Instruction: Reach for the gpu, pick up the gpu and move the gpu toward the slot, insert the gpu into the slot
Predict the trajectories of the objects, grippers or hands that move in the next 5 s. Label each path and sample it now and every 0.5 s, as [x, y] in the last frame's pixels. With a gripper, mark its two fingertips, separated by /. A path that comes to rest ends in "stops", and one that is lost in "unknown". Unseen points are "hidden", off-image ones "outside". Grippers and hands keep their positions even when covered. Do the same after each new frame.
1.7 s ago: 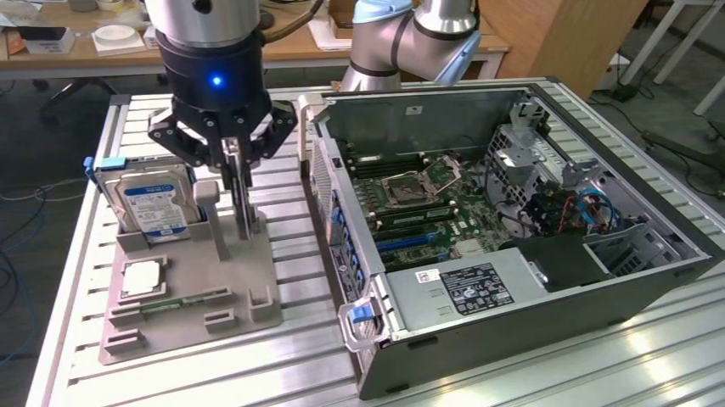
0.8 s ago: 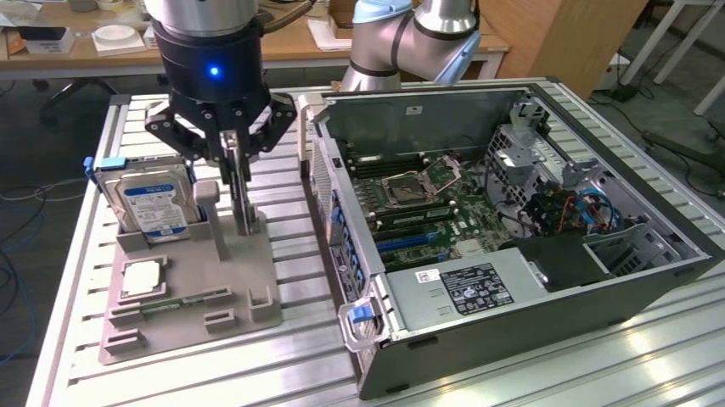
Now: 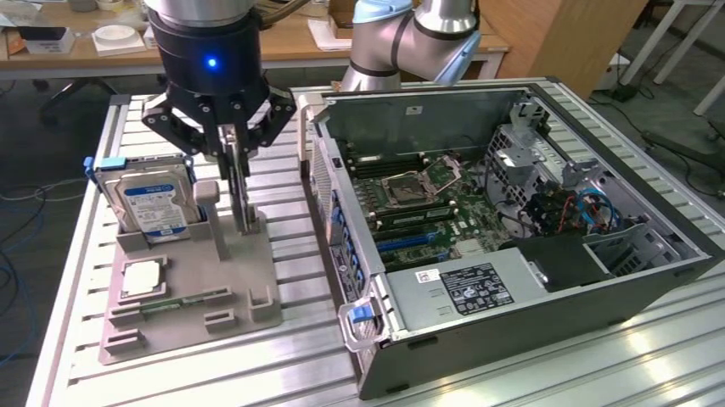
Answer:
black graphics card: [238, 180] [237, 177] [236, 174] [236, 171] [235, 167] [234, 165] [234, 165] [234, 164] [233, 163] stops
gripper: [243, 176]/[228, 178] [242, 173]/[227, 175] [241, 170]/[226, 172] [240, 167]/[225, 169] [240, 164]/[224, 166] stops

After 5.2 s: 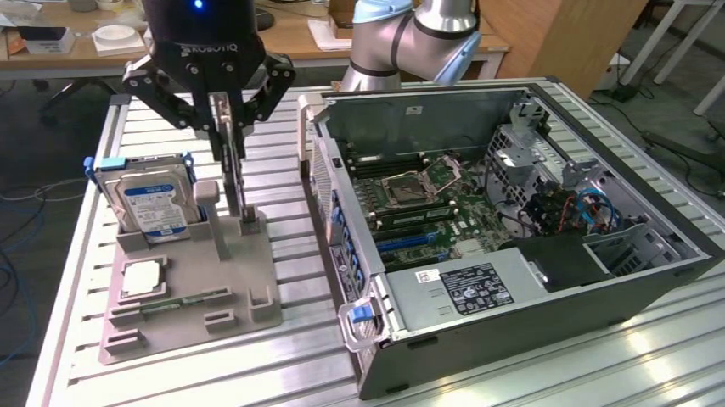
black graphics card: [231, 157] [230, 151] [228, 146] [227, 140] [226, 135] [225, 130] [223, 125] [222, 120] [220, 114] [219, 108] [226, 106]
gripper: [238, 158]/[221, 160] [237, 153]/[220, 155] [237, 149]/[219, 151] [236, 144]/[219, 146] [235, 140]/[218, 142] [234, 136]/[217, 138] [234, 132]/[216, 133] [233, 127]/[215, 129] [232, 123]/[213, 124] [231, 117]/[212, 119] [231, 116]/[212, 117]

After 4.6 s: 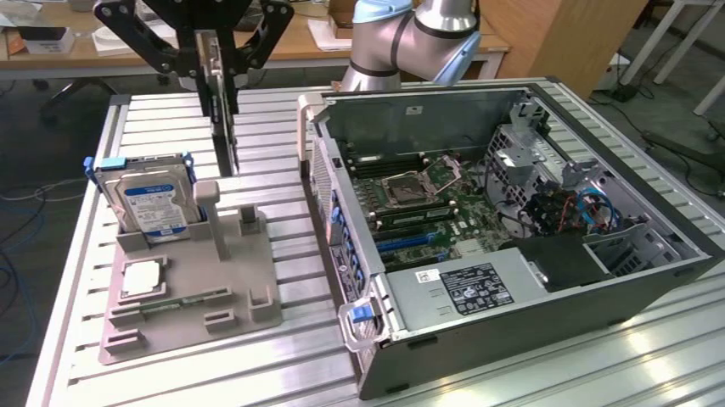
black graphics card: [219, 106] [228, 105] [237, 105] [247, 104] [256, 103] [265, 103] [273, 103] [281, 103] [288, 103] [295, 104] [303, 104]
gripper: [231, 117]/[212, 118] [232, 116]/[213, 117] [244, 115]/[226, 116] [255, 114]/[237, 116] [264, 113]/[246, 115] [272, 113]/[255, 114] [280, 112]/[262, 114] [287, 112]/[269, 113] [294, 111]/[277, 113] [300, 111]/[284, 112] [307, 110]/[291, 111]

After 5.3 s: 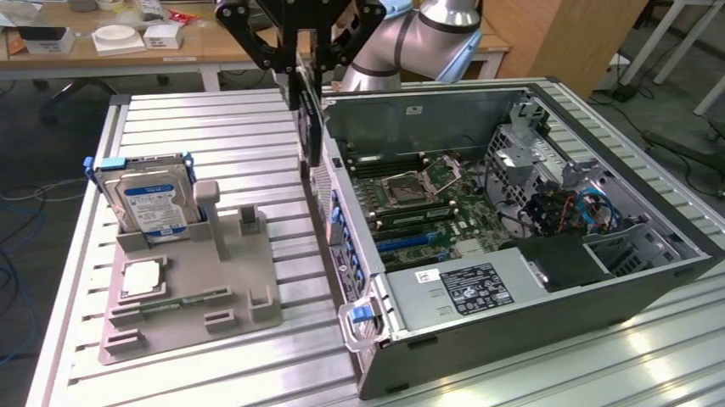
black graphics card: [307, 104] [314, 104] [321, 105] [328, 105] [335, 105] [342, 105] [348, 105] [353, 105] [356, 105] [359, 105] [364, 105]
gripper: [311, 110]/[295, 111] [318, 109]/[302, 111] [325, 109]/[309, 110] [332, 108]/[315, 110] [338, 108]/[322, 109] [344, 107]/[328, 109] [350, 107]/[335, 108] [356, 106]/[341, 108] [357, 106]/[342, 107] [362, 106]/[347, 107] [368, 106]/[353, 107]

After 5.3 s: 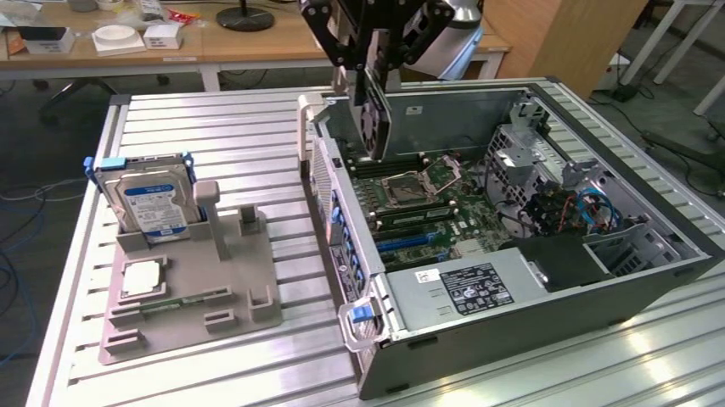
black graphics card: [368, 105] [373, 105] [378, 105] [383, 105] [389, 105] [393, 105] [400, 105] [407, 105] [416, 105] [419, 105] [423, 105]
gripper: [371, 105]/[356, 106] [376, 105]/[361, 106] [381, 105]/[366, 106] [387, 104]/[372, 105] [392, 104]/[377, 105] [397, 103]/[382, 104] [402, 103]/[388, 104] [409, 103]/[395, 103] [417, 102]/[403, 103] [421, 102]/[407, 103] [424, 102]/[410, 102]

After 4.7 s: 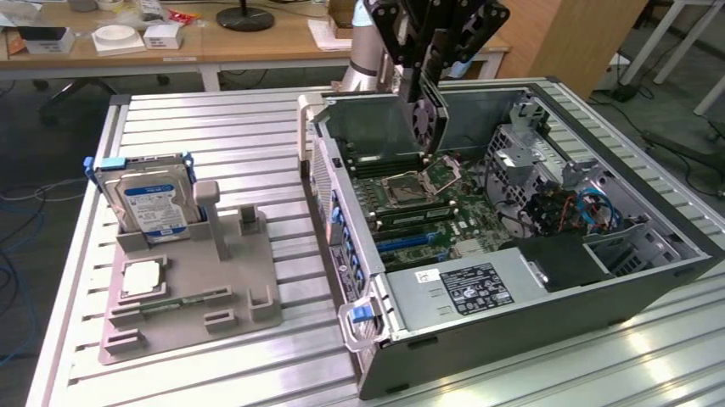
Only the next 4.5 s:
black graphics card: [420, 105] [425, 105] [429, 105] [434, 105] [439, 105] [444, 105] [451, 105] [456, 105] [463, 106] [469, 106]
gripper: [422, 102]/[408, 102] [426, 101]/[412, 102] [430, 101]/[416, 102] [435, 101]/[421, 102] [439, 100]/[425, 101] [445, 100]/[431, 101] [452, 100]/[438, 100] [457, 99]/[444, 100] [465, 99]/[452, 99] [471, 98]/[458, 99]

